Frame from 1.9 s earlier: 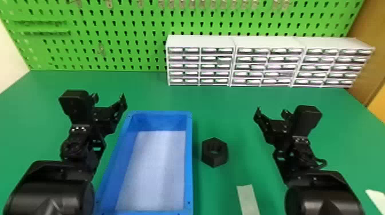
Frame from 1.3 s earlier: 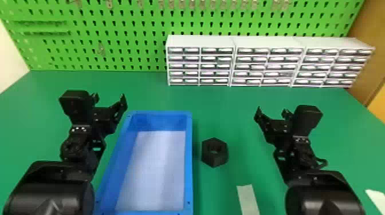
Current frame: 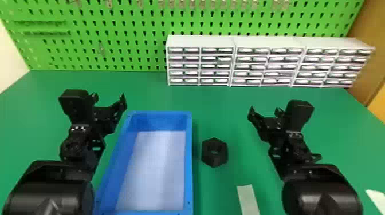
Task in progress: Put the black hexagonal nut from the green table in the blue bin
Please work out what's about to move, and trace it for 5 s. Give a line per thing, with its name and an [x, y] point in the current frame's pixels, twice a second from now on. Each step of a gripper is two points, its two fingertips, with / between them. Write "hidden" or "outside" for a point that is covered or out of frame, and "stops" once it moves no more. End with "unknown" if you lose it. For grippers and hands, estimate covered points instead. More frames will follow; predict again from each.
black hexagonal nut: [215, 153] [215, 153] [215, 153] [215, 153] [215, 153] [215, 153] [215, 153] [215, 153] [215, 150] [217, 148] [217, 145]
robot's right gripper: [253, 107]/[275, 109] [238, 110]/[259, 110] [233, 116]/[253, 113] [226, 123]/[247, 119] [218, 131]/[238, 125] [212, 136]/[232, 130] [213, 142]/[232, 135] [217, 144]/[235, 137] [219, 146]/[232, 141] [222, 145]/[228, 142] [223, 141]/[228, 139]

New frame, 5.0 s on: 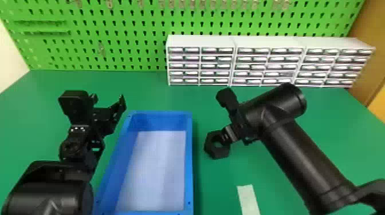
black hexagonal nut: [217, 145] [227, 127] [212, 112] [196, 96] [180, 100] [162, 117] [149, 134] [151, 147] [152, 158] stops
robot's right gripper: [223, 141]/[228, 139] [233, 125]/[238, 122] [232, 102]/[238, 99] [212, 85]/[218, 83] [178, 87]/[184, 83] [163, 105]/[168, 101] [152, 128]/[157, 123] [154, 144]/[159, 138] [156, 151]/[160, 146] [154, 154]/[163, 143] [153, 157]/[168, 138]

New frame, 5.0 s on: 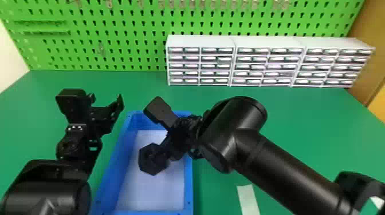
robot's left gripper: [94, 94]/[119, 94] [94, 94]/[119, 95] [94, 94]/[119, 95] [94, 94]/[119, 94] [94, 93]/[119, 94] [95, 93]/[120, 93] [94, 92]/[119, 92] [93, 91]/[118, 92] [97, 89]/[122, 90] [103, 88]/[127, 89] [99, 87]/[124, 88]
robot's right gripper: [153, 157]/[168, 138] [153, 148]/[168, 130] [167, 117]/[185, 103] [179, 98]/[199, 87] [197, 88]/[218, 79] [222, 83]/[244, 76] [235, 90]/[258, 86] [245, 94]/[269, 92] [256, 99]/[280, 99] [261, 101]/[285, 102] [263, 100]/[287, 100]

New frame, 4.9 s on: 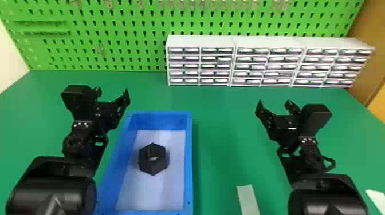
robot's right gripper: [262, 100]/[286, 100] [267, 99]/[291, 100] [265, 100]/[290, 101] [265, 102]/[289, 103] [267, 104]/[291, 106] [269, 105]/[294, 106] [271, 105]/[296, 107] stops

